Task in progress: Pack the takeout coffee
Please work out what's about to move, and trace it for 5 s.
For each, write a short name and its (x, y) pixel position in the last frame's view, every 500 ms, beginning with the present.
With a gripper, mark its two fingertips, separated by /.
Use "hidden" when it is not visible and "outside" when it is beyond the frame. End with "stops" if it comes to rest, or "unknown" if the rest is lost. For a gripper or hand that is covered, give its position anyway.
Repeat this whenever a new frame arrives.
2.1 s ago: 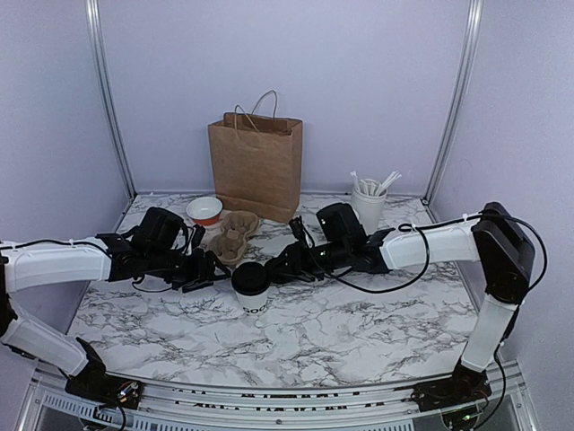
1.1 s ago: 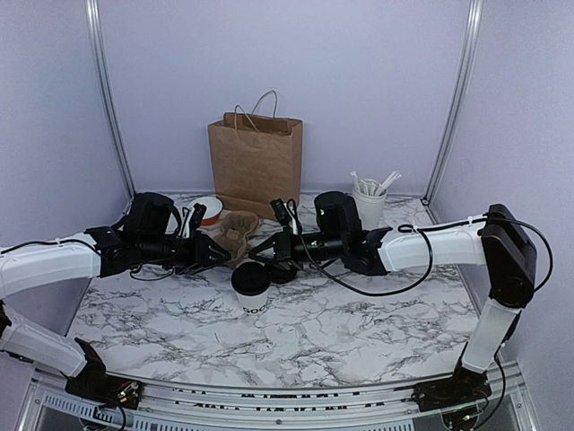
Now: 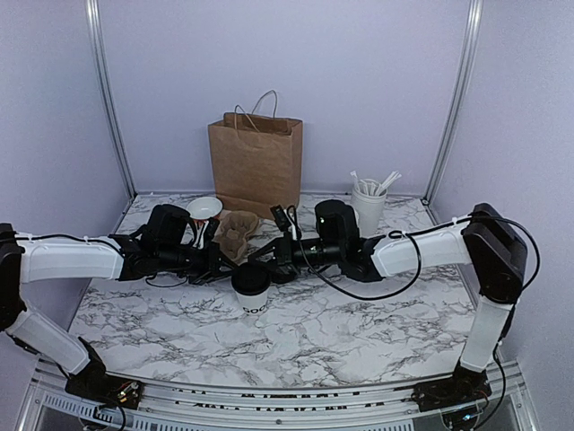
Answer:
robot's right gripper: (250, 259)/(250, 259) (258, 273)/(258, 273) (258, 271)/(258, 271) (259, 270)/(259, 270) (255, 251)/(255, 251) (257, 262)/(257, 262) (259, 245)/(259, 245) (251, 266)/(251, 266) (253, 253)/(253, 253) (246, 284)/(246, 284) (250, 277)/(250, 277)

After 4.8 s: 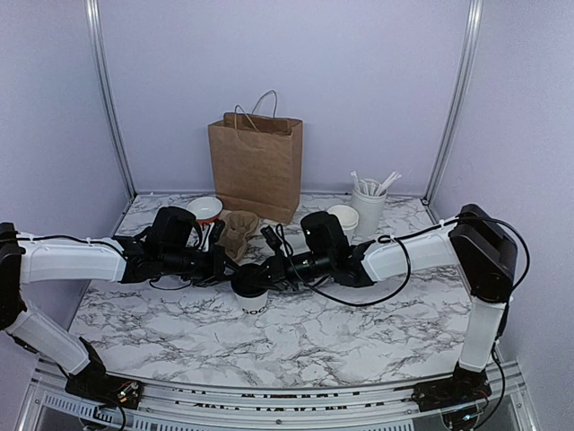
robot's left gripper: (243, 274)/(243, 274) (243, 273)/(243, 273) (251, 263)/(251, 263) (249, 281)/(249, 281) (249, 260)/(249, 260) (246, 270)/(246, 270) (247, 263)/(247, 263) (249, 283)/(249, 283) (245, 270)/(245, 270) (246, 279)/(246, 279) (246, 278)/(246, 278)
robot's right gripper: (247, 281)/(247, 281) (255, 271)/(255, 271) (255, 272)/(255, 272) (255, 272)/(255, 272) (256, 272)/(256, 272) (256, 272)/(256, 272) (256, 272)/(256, 272) (255, 272)/(255, 272) (253, 268)/(253, 268) (251, 248)/(251, 248) (254, 261)/(254, 261)

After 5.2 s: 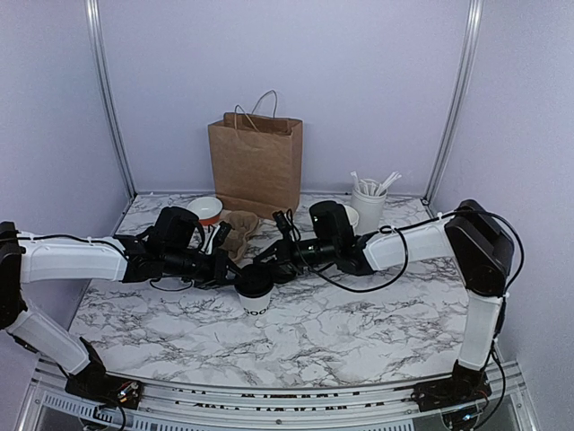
white coffee cup with black lid: (255, 290) (250, 289) (238, 286) (238, 286) (245, 285) stops
robot's left gripper: (246, 278)/(246, 278) (247, 278)/(247, 278) (247, 277)/(247, 277) (247, 277)/(247, 277) (245, 275)/(245, 275) (245, 264)/(245, 264) (228, 242)/(233, 240) (218, 236)/(227, 233) (202, 236)/(218, 230) (195, 240)/(215, 232) (189, 244)/(215, 234)
robot's right gripper: (255, 261)/(255, 261) (252, 264)/(252, 264) (256, 298)/(256, 298) (255, 289)/(255, 289) (255, 286)/(255, 286) (266, 274)/(266, 274) (286, 255)/(290, 256) (305, 259)/(318, 262) (306, 248)/(323, 250) (304, 237)/(323, 237) (287, 242)/(315, 241)

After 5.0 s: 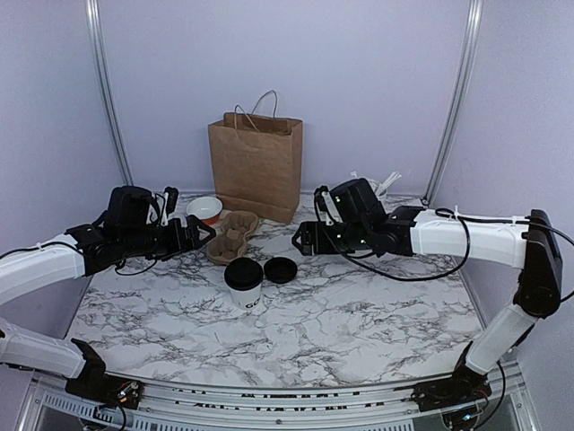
white coffee cup with black lid: (245, 285) (245, 285) (245, 285) (245, 285) (245, 285) (245, 286) (254, 288) (299, 295) (368, 276) (408, 267) (408, 267)
robot's left gripper: (190, 243)/(215, 233) (173, 245)/(201, 234) (160, 240)/(188, 227) (160, 241)/(188, 228) (161, 243)/(189, 230) (162, 244)/(189, 231) (163, 245)/(191, 232) (167, 247)/(194, 235) (170, 245)/(197, 232) stops
robot's right gripper: (293, 241)/(320, 241) (234, 263)/(267, 251) (226, 266)/(256, 251) (228, 276)/(257, 260) (229, 277)/(257, 262) (229, 279)/(255, 264) (236, 280)/(261, 266) (286, 283)/(312, 272) (360, 259)/(386, 257) (400, 252)/(426, 255) (397, 252)/(428, 256)

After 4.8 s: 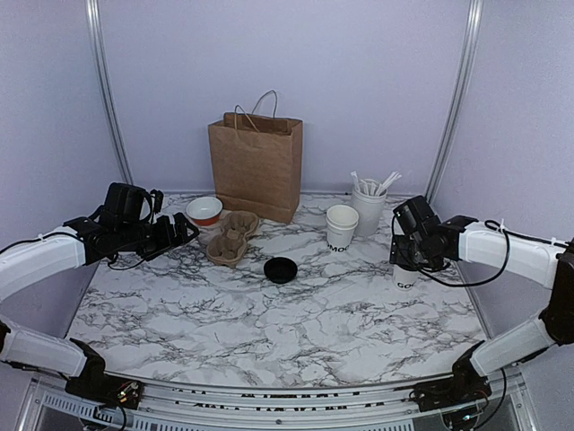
brown paper bag: (257, 166) (257, 166) (257, 166) (257, 166) (257, 166) (257, 166) (257, 166) (258, 167) (260, 169) (264, 170) (268, 160)
robot's left gripper: (170, 244)/(197, 232) (170, 245)/(197, 232) (171, 244)/(198, 232) (174, 242)/(200, 229) (179, 233)/(204, 217) (195, 201)/(217, 179) (214, 139)/(234, 116) (230, 114)/(244, 103) (246, 113)/(253, 106) (254, 99)/(254, 99) (256, 76)/(256, 76)
robot's right gripper: (398, 252)/(428, 256) (398, 252)/(430, 257) (402, 253)/(434, 258) (402, 247)/(434, 252) (396, 231)/(428, 236) (377, 214)/(410, 218) (373, 210)/(406, 213) (377, 205)/(409, 209) (378, 204)/(410, 210) (379, 208)/(411, 214) (379, 209)/(411, 214)

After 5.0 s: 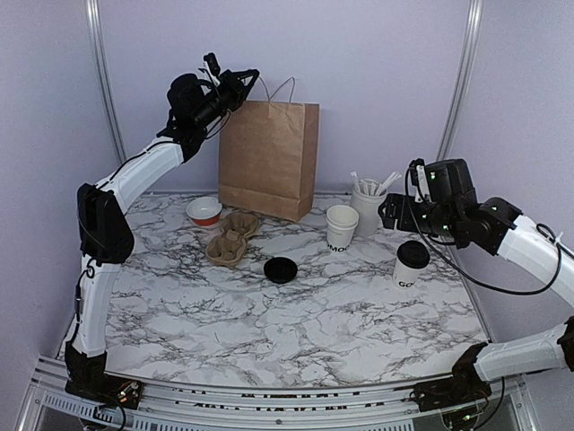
brown paper bag: (268, 159) (244, 154) (254, 194) (257, 221) (237, 230) (212, 239) (196, 253) (184, 248) (167, 247) (148, 248) (147, 248)
robot's left gripper: (255, 74)/(255, 74) (246, 55)/(246, 55) (245, 57)/(245, 57) (232, 95)/(232, 95) (194, 127)/(194, 127) (175, 126)/(175, 126) (164, 134)/(164, 134) (161, 147)/(161, 147) (129, 181)/(137, 175) (89, 188)/(114, 174) (64, 183)/(93, 164)
robot's right gripper: (379, 209)/(411, 214) (378, 214)/(410, 218) (378, 213)/(410, 218) (372, 213)/(403, 217) (354, 225)/(383, 226) (303, 232)/(332, 227) (243, 241)/(271, 233) (218, 237)/(242, 232) (185, 242)/(208, 235) (184, 243)/(207, 237) (213, 237)/(235, 229)

